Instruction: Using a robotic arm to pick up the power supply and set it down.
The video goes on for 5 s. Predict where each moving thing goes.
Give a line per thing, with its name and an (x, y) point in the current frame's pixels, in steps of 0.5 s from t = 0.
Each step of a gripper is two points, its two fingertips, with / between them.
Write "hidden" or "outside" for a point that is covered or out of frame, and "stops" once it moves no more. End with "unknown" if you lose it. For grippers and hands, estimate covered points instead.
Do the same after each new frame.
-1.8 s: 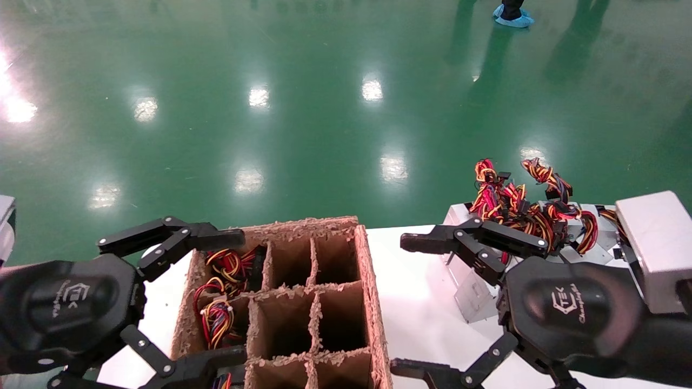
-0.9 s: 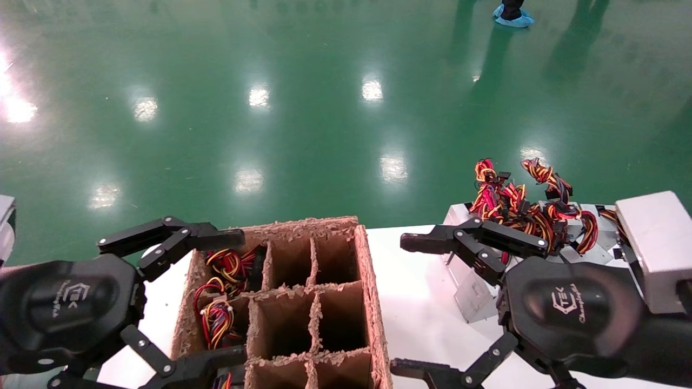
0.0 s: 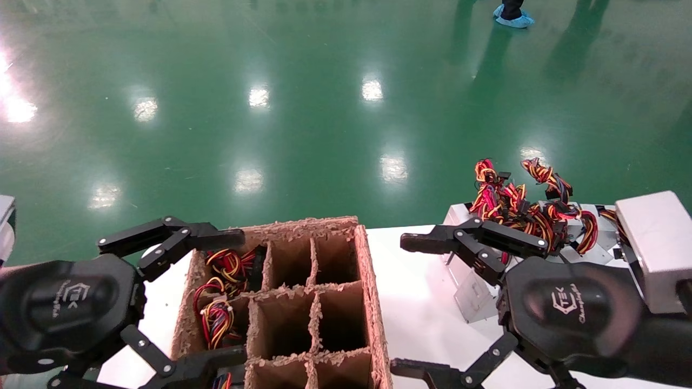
grey power supply with coloured cables: (222, 328) (222, 328) (222, 328) (222, 328) (222, 328) (222, 328) (223, 328) (228, 329) (225, 308) (265, 237) (375, 99)
robot's left gripper: (243, 356)/(244, 243) (245, 354)/(245, 244) (254, 337)/(253, 254) (263, 311)/(262, 273) (265, 296)/(264, 287) stops
robot's right gripper: (413, 354)/(417, 258) (412, 355)/(417, 259) (346, 357)/(358, 276) (246, 372)/(269, 299) (205, 361)/(234, 300) (207, 352)/(232, 306) (216, 337)/(228, 315) (220, 310)/(224, 304) (212, 246)/(215, 243) (222, 140)/(226, 138) outside

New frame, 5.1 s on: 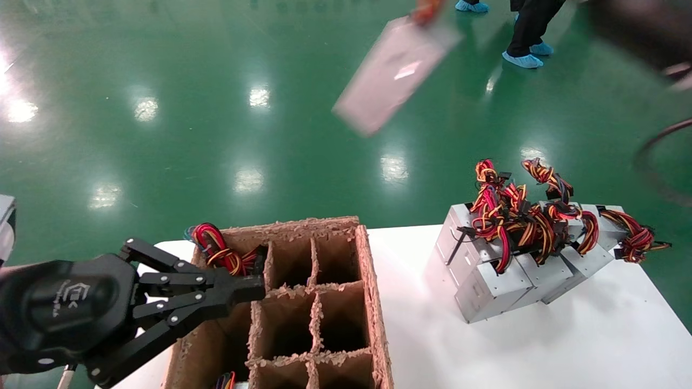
grey power supply with coloured cables: (397, 71) (663, 118) hidden hidden hidden (638, 258) (625, 255) (616, 253) (611, 251) stops
robot's right gripper: outside outside outside outside outside (686, 205)/(690, 205) (662, 204)/(666, 204) (652, 205)/(656, 205) (649, 208)/(654, 208) (645, 184)/(661, 183) (606, 164)/(639, 159)

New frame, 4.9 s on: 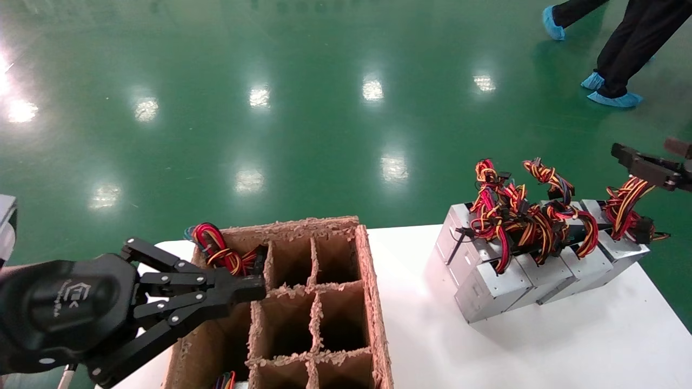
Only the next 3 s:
robot's left gripper: (265, 294)/(265, 289) (265, 294)/(265, 289) (265, 294)/(265, 289) (265, 297)/(264, 286) (262, 315)/(261, 270) (252, 341)/(251, 252) (244, 355)/(244, 243)
robot's right gripper: (619, 162)/(650, 158) (546, 186)/(581, 175) (484, 216)/(513, 192) (435, 262)/(456, 214) (413, 350)/(418, 256) (413, 366)/(415, 263) (413, 357)/(417, 259)

